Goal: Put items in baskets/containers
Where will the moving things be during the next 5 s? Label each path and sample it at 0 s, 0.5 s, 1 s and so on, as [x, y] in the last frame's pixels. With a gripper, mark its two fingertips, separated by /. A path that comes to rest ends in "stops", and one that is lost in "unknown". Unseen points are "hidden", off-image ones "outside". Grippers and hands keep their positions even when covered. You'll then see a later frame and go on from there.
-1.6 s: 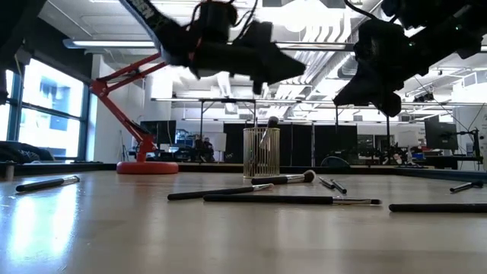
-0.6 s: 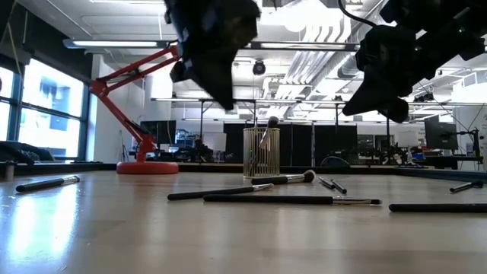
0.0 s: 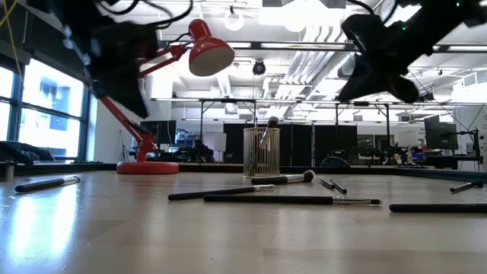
slim black makeup brush: [466, 186] [466, 186] [465, 186] [462, 186] [460, 186] [451, 186] [432, 181] [406, 184] [397, 187] stops
robot's left gripper: [146, 117]/[146, 117] [145, 106]/[145, 106] [143, 105]/[143, 105] [142, 105]/[142, 105] [142, 105]/[142, 105] [142, 105]/[142, 105] [147, 102]/[147, 102] stops
robot's right gripper: [339, 101]/[339, 101] [413, 124]/[413, 124] [467, 174]/[480, 172] [460, 182]/[477, 180] [447, 179]/[463, 178] [444, 193]/[460, 192] [441, 190]/[443, 190] [392, 158]/[392, 158] [381, 155]/[381, 155] [364, 162]/[372, 163] [367, 194]/[375, 194]

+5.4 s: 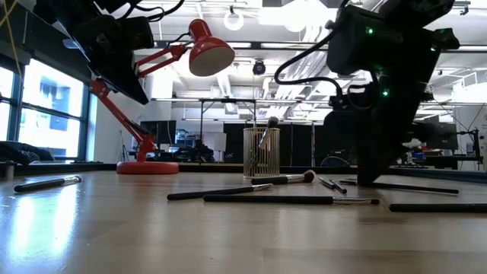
black and silver makeup brush: [48, 183] [48, 183] [48, 183] [48, 183] [48, 183] [48, 183] [48, 183] [46, 183] [56, 183] [114, 185] [171, 188]
robot's left gripper: [148, 102]/[148, 102] [148, 102]/[148, 102] [148, 102]/[148, 102] [158, 94]/[158, 94] [175, 86]/[175, 86] [115, 118]/[115, 118] [56, 143]/[65, 142] [49, 176]/[61, 177] [58, 193]/[64, 195] [164, 173]/[164, 173] [212, 179]/[212, 179]
robot's right gripper: [367, 193]/[367, 193] [356, 175]/[356, 175] [355, 158]/[355, 158] [378, 128]/[378, 128] [411, 145]/[411, 145] [413, 150]/[413, 150] [409, 153]/[409, 153] [410, 153]/[410, 153] [405, 149]/[405, 149] [329, 95]/[329, 96] [292, 141]/[291, 145]

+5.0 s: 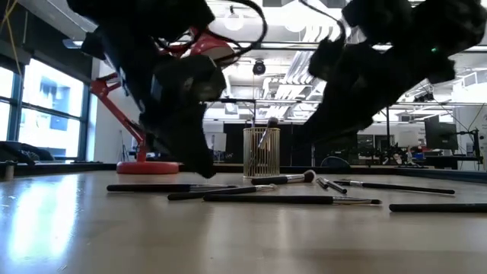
black and silver makeup brush: [171, 188] [171, 188] [171, 188] [172, 188] [173, 186] [161, 168] [149, 150] [149, 151] [151, 151] [164, 143] [193, 119]
robot's left gripper: [212, 179]/[212, 179] [189, 155]/[189, 155] [127, 128]/[127, 128] [102, 141]/[102, 141] [116, 136]/[116, 136] [125, 133]/[122, 132] [123, 163]/[119, 159] [139, 170]/[134, 168] [140, 176]/[140, 176] [144, 174]/[143, 173] [182, 156]/[182, 156]
robot's right gripper: [292, 141]/[291, 145] [262, 134]/[260, 135] [238, 159]/[238, 160] [232, 188]/[235, 187] [238, 193]/[238, 193] [213, 163]/[213, 163] [202, 147]/[202, 147] [203, 146]/[203, 146] [202, 145]/[203, 145] [261, 141]/[261, 142] [329, 127]/[328, 127]

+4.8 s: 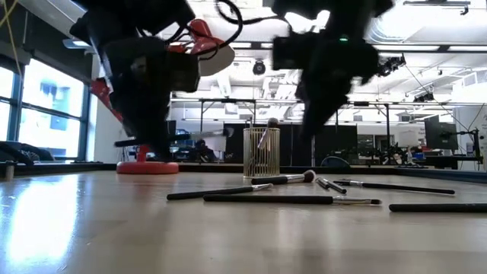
black and silver makeup brush: [174, 138] [222, 91] [253, 67] [259, 81] [265, 96] [268, 100] [270, 91] [284, 68] [300, 55] [304, 53] [307, 62]
robot's left gripper: [171, 161]/[171, 161] [249, 100]/[250, 99] [264, 70]/[264, 69] [270, 81]/[271, 81] [277, 105]/[278, 105] [277, 109]/[279, 107] [281, 94]/[282, 93] [292, 68]/[292, 68] [314, 48]/[314, 47] [316, 50]/[316, 49] [332, 77]/[336, 70]
robot's right gripper: [305, 140]/[304, 140] [356, 102]/[356, 103] [378, 85]/[378, 85] [372, 83]/[372, 83] [357, 87]/[357, 87] [354, 89]/[354, 89] [352, 89]/[352, 89] [328, 56]/[330, 62] [306, 38]/[307, 47] [306, 35]/[308, 42] [307, 46]/[307, 47]

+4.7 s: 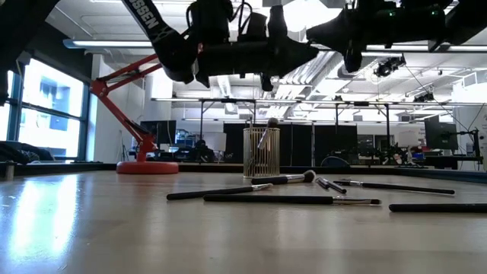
black and silver makeup brush: [305, 53] [309, 68] [312, 83] [310, 92] [305, 96] [297, 99] [278, 94] [259, 89] [261, 102] [266, 122] [266, 148]
robot's left gripper: [318, 53]/[320, 50] [334, 79]/[337, 74] [327, 90]/[331, 84] [327, 90]/[328, 89] [315, 100]/[316, 99] [304, 99]/[305, 98] [279, 106]/[280, 105] [257, 86]/[258, 85] [269, 106]/[271, 105] [268, 113]/[273, 110] [283, 64]/[289, 61]
robot's right gripper: [306, 36]/[307, 37] [308, 56]/[309, 57] [312, 69]/[312, 70] [314, 74]/[314, 75] [315, 64]/[317, 75] [338, 59]/[344, 74] [341, 63]/[346, 76] [342, 66]/[347, 79] [341, 67]/[347, 80] [341, 68]/[347, 81] [347, 78]/[353, 93]

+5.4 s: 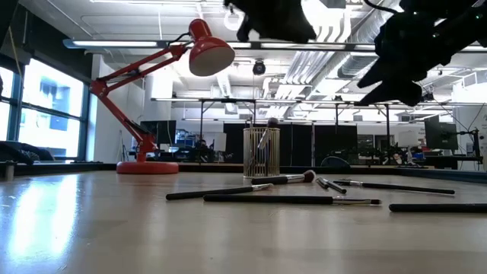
black-handled makeup brush: [457, 208] [457, 208] [457, 208] [457, 208] [457, 208] [457, 208] [457, 208] [457, 208] [458, 207] [411, 202] [351, 197]
robot's left gripper: [307, 41]/[315, 37] [283, 61]/[290, 58] [267, 42]/[269, 39] [320, 26]/[323, 21] [372, 26]/[377, 21] [395, 47]/[402, 42] [425, 38]/[433, 30] [410, 56]/[417, 49] [394, 73]/[401, 67] [285, 136]/[289, 136] [193, 145]/[193, 144]
robot's right gripper: [359, 87]/[361, 102] [383, 92]/[383, 93] [442, 102]/[442, 102] outside outside outside outside outside outside outside [414, 193]/[414, 193]

